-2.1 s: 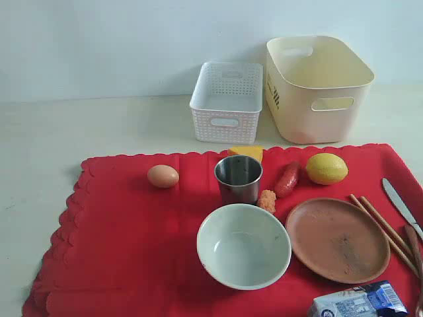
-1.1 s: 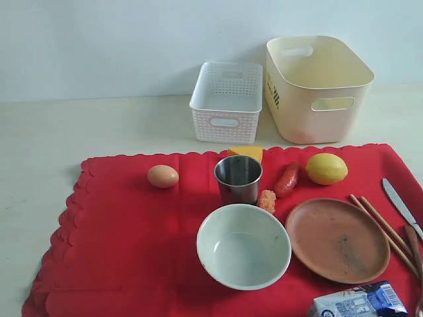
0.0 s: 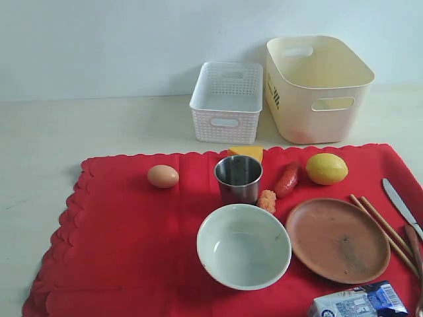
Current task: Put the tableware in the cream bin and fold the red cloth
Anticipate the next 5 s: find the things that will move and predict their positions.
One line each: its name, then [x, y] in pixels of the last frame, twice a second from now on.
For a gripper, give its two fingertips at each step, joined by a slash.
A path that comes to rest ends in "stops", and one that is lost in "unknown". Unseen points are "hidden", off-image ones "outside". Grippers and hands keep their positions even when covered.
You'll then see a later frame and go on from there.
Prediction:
yellow lemon: [327, 169] [327, 169] [327, 169] [327, 169] [327, 169] [327, 169] [327, 169] [326, 169] [312, 155] [278, 123] [245, 91]
robot's right gripper: outside outside outside outside [383, 135]/[411, 126] [338, 161]/[363, 133] [336, 174]/[347, 142] [319, 186]/[325, 155] [315, 172]/[323, 148] [246, 56]/[264, 47] [230, 62]/[247, 53]

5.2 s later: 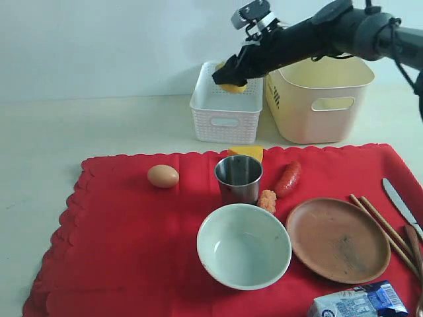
yellow lemon: [231, 78] [227, 94] [223, 109] [223, 114] [228, 113] [227, 115] stops
robot's right gripper: [214, 78]/[231, 67] [207, 113]/[219, 97] [213, 117]/[225, 100] [209, 86]/[229, 70] [253, 58]/[253, 57] [272, 61]/[272, 61] [315, 89]/[315, 89] [355, 107]/[355, 107] [374, 116]/[375, 116] [373, 116]/[374, 116] [383, 102]/[383, 102]

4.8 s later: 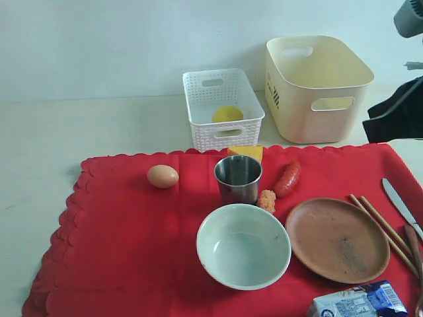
brown egg: [163, 176] [163, 176] [163, 176] [163, 176] [163, 176] [163, 176] [163, 176] [163, 176] [157, 176] [167, 116] [201, 59]
robot's left gripper: outside outside outside [68, 140]/[76, 146] [133, 136]/[142, 170] [155, 145]/[158, 179] [178, 154]/[176, 188] [186, 157]/[183, 189] [182, 169]/[181, 193] [183, 95]/[189, 120] [214, 52]/[230, 67]
robot's right gripper: [373, 115]/[374, 115] [418, 86]/[418, 85] outside outside outside outside outside outside stops

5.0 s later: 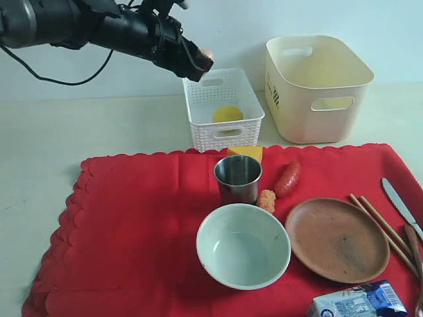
brown egg: [201, 59] [207, 83] [212, 107] [215, 115] [218, 124] [221, 132] stops
robot's left gripper: [214, 52]/[230, 67] [213, 81]/[232, 88] [222, 99]/[240, 108] [224, 83]/[245, 94] [231, 106]/[233, 107] [205, 125]/[205, 125] [183, 107]/[183, 107] [140, 96]/[141, 96] outside outside outside

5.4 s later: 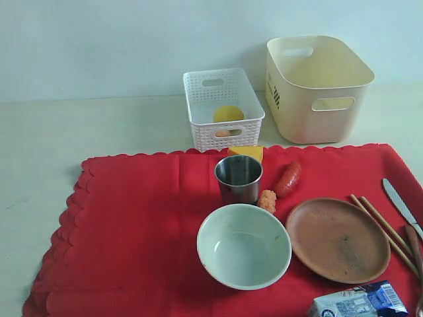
blue and white milk carton: [359, 304] [359, 304] [359, 304] [359, 304] [359, 304] [359, 304] [359, 304] [359, 304] [359, 304] [359, 304] [358, 295]
robot's right gripper: outside outside outside outside outside [347, 173]/[359, 157] [345, 215]/[353, 191] [381, 289]/[353, 235] outside/[352, 278] outside/[339, 277] outside/[348, 299]

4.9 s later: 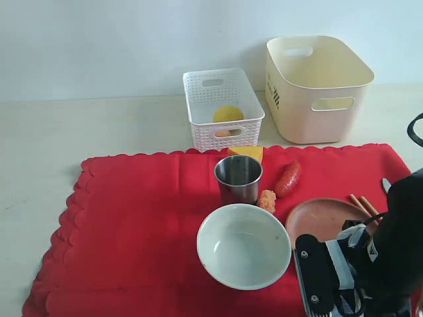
blue and white milk carton: [359, 304] [354, 260] [307, 128] [260, 47] [231, 51] [230, 74] [234, 99] [242, 113] stops
robot's right gripper: outside/[346, 299] [339, 288]/[341, 242] [280, 145]/[308, 117] [230, 48]/[265, 32] [211, 52]/[241, 43] [208, 75]/[233, 68] [215, 102]/[238, 94] [211, 82]/[247, 68] [238, 48]/[280, 26] [262, 96]/[304, 74] [290, 131]/[335, 112]

